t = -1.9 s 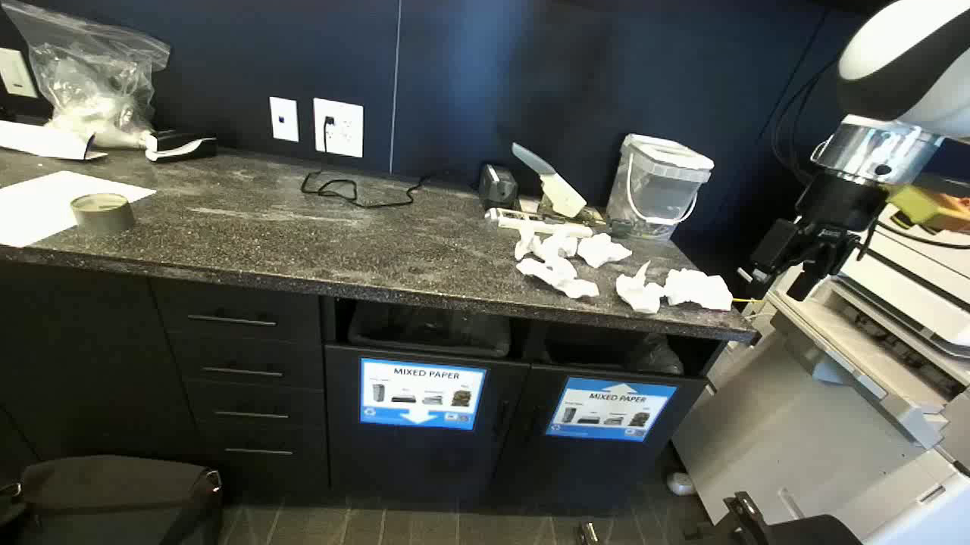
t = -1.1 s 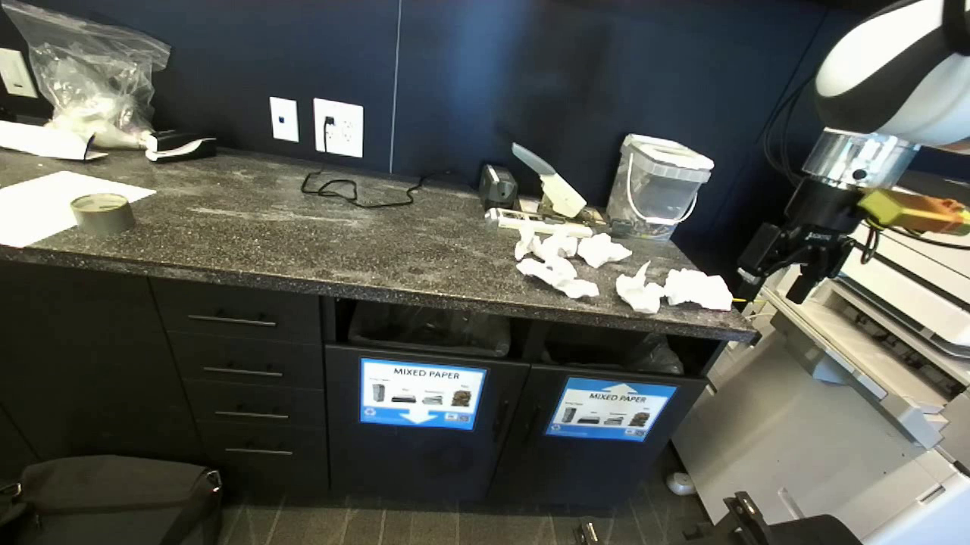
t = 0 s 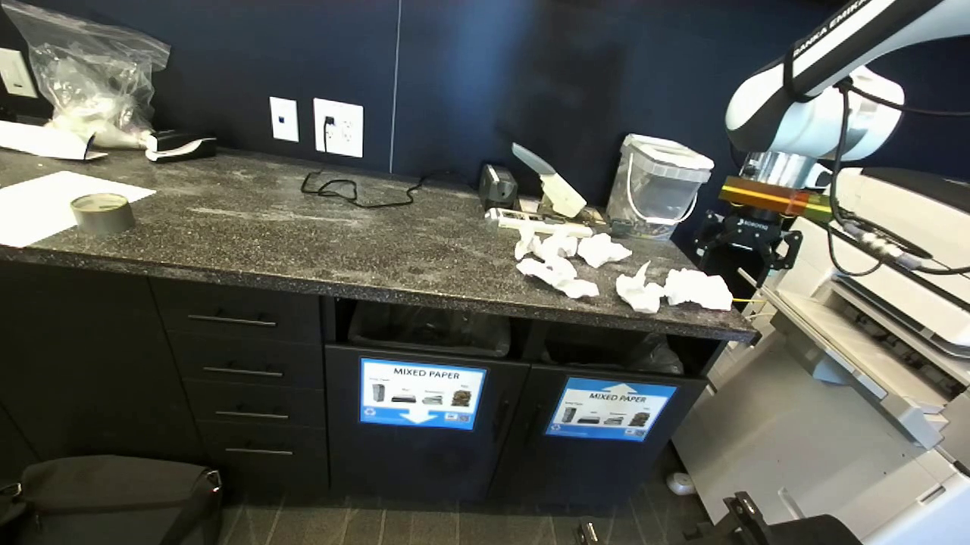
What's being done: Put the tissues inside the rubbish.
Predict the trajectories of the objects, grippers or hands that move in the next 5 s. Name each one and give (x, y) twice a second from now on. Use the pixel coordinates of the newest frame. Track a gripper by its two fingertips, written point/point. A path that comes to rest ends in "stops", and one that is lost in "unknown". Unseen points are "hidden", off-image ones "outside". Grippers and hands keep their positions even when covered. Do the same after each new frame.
wide crumpled white tissue: (697, 289) (697, 289) (697, 289) (699, 291) (703, 293) (701, 290) (700, 288) (697, 288) (690, 288) (701, 288) (730, 286)
gripper: (759, 284)/(705, 269) (731, 279)/(691, 258) (715, 286)/(683, 265) (716, 292)/(687, 271) (719, 303)/(691, 282) (710, 312)/(684, 290) (701, 306)/(686, 295) (696, 303)/(691, 301) (688, 307)/(682, 306) (689, 306)/(683, 305) (740, 306)/(733, 306)

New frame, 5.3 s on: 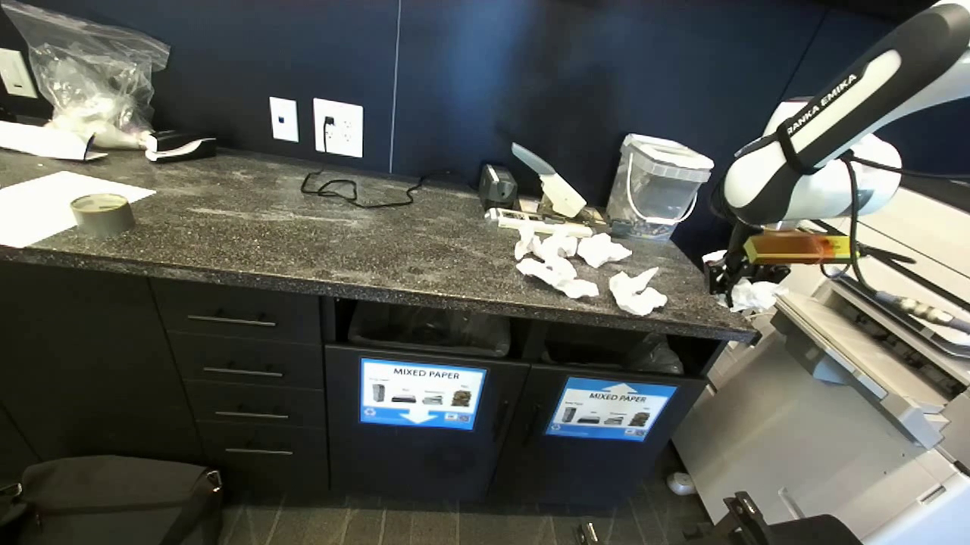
wide crumpled white tissue: (743, 286) (701, 305) (666, 326) (636, 349) (634, 378) (629, 365) (624, 354) (619, 352) (612, 350) (607, 350) hidden
gripper: (736, 306)/(728, 306) (687, 322)/(680, 322) (647, 348)/(642, 348) (621, 370)/(616, 370) (625, 392)/(620, 393) (612, 382)/(607, 383) (614, 365)/(609, 365) (610, 356)/(606, 356) (600, 348)/(596, 347) (597, 341)/(593, 340) (600, 341)/(591, 340)

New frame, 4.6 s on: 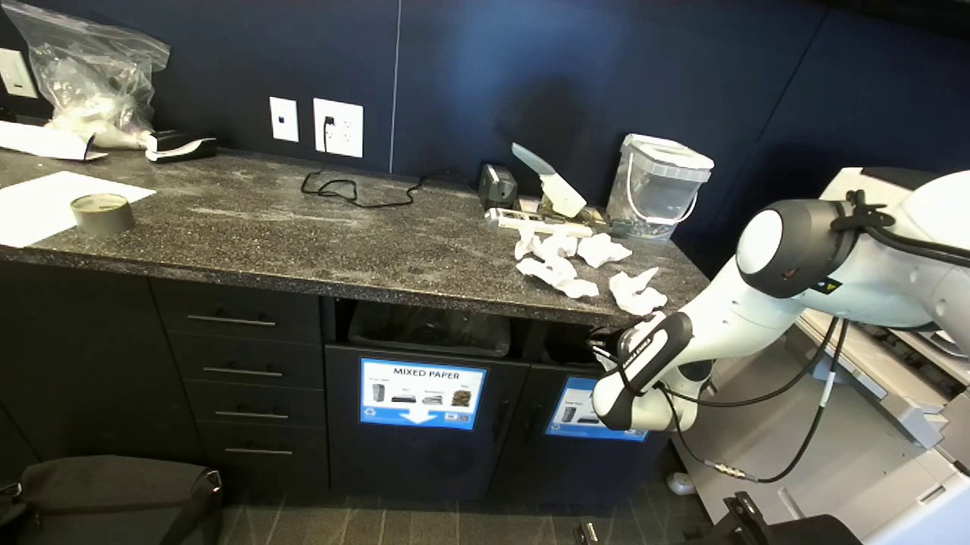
gripper: (597, 340)/(593, 340) (602, 341)/(589, 340) (613, 346)/(583, 347) (615, 355)/(582, 356) (627, 349)/(593, 350) (642, 355)/(605, 359) (648, 342)/(614, 354) (649, 263)/(621, 284) (590, 233)/(569, 257) (599, 229)/(584, 254) (579, 239)/(570, 262)

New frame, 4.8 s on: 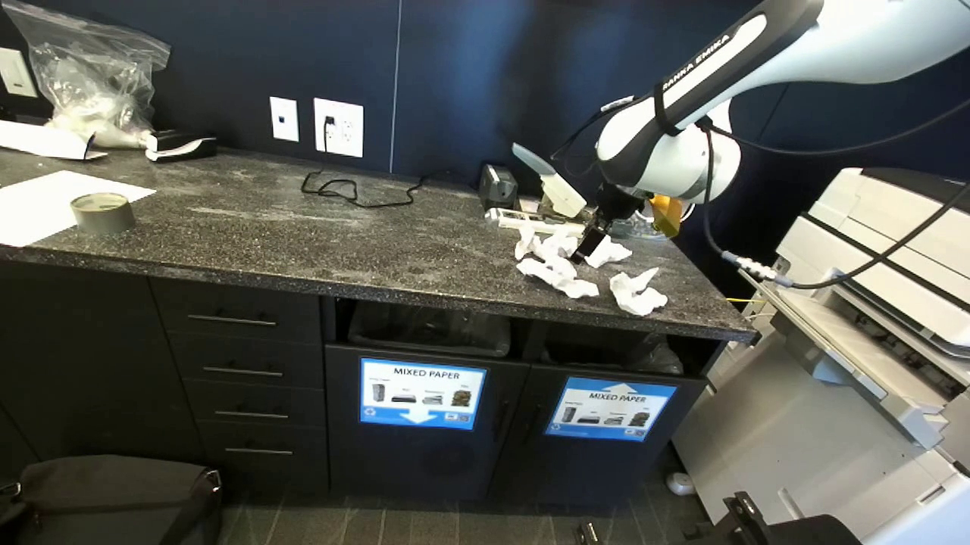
long crumpled white tissue: (556, 276) (556, 276) (556, 276) (556, 276) (557, 276) (558, 276) (559, 276) (560, 279) (567, 287) (580, 297) (602, 315)
gripper: (586, 235)/(576, 259) (573, 247)/(565, 269) (576, 258)/(567, 279) (575, 266)/(562, 285) (574, 269)/(559, 286) (572, 275)/(558, 288) (567, 283)/(562, 288) (567, 287)/(564, 289) (574, 297)/(571, 299) (584, 304)/(580, 306) (606, 323)/(601, 325)

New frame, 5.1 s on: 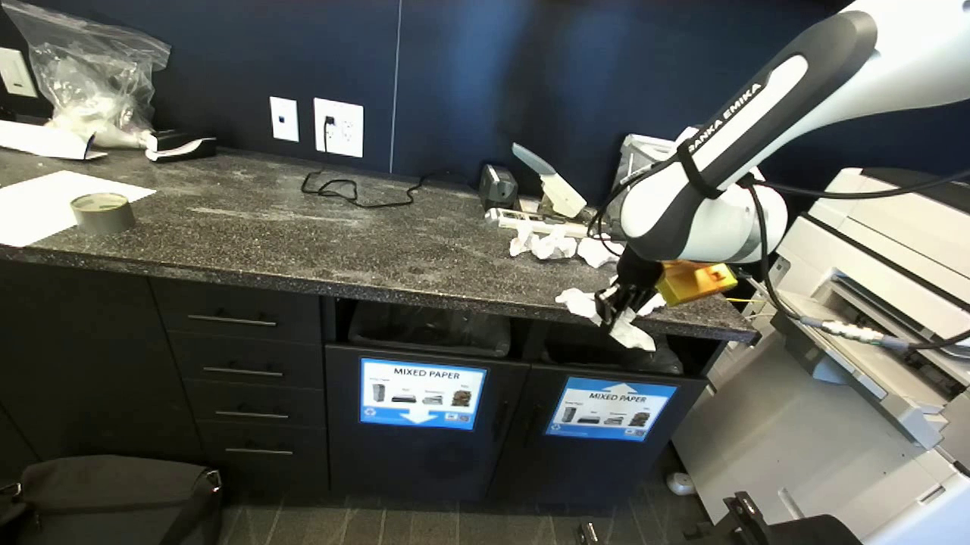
long crumpled white tissue: (605, 318) (616, 353) (627, 387) (623, 392) hidden hidden hidden (605, 348) (600, 346) (596, 343) (593, 342)
gripper: (609, 327)/(605, 329) (628, 361)/(623, 362) (632, 394)/(626, 395) (624, 406)/(619, 407) (615, 376)/(610, 376) (608, 363)/(603, 361) (611, 355)/(606, 353) (603, 347)/(598, 346) (591, 342)/(587, 341) (589, 344)/(585, 343) (595, 350)/(579, 346)

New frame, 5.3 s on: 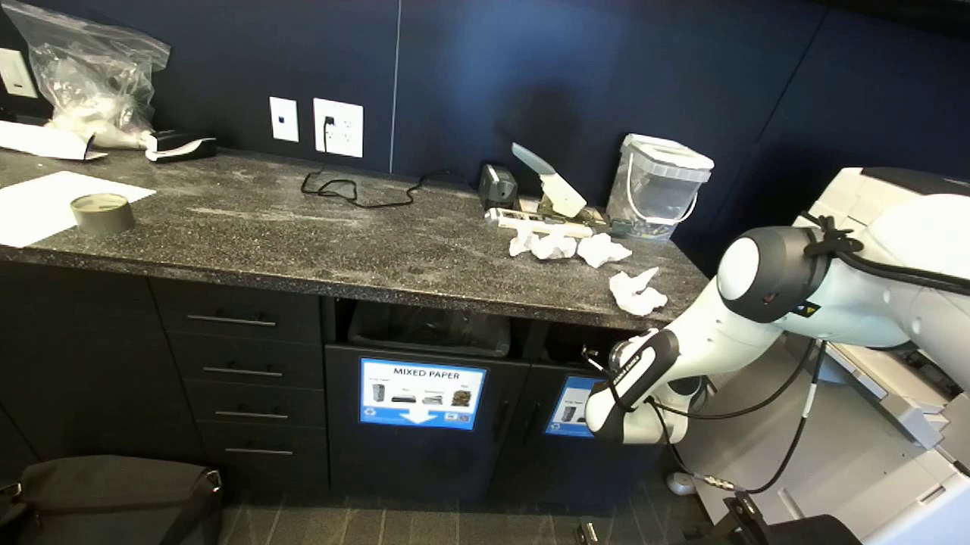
gripper: (601, 355)/(576, 348) (613, 350)/(582, 346) (622, 353)/(588, 351) (646, 359)/(608, 362) (646, 294)/(610, 304) (618, 213)/(589, 231) (587, 201)/(569, 225) (565, 210)/(556, 236) (551, 211)/(548, 239) (547, 225)/(550, 253) (552, 233)/(557, 261)

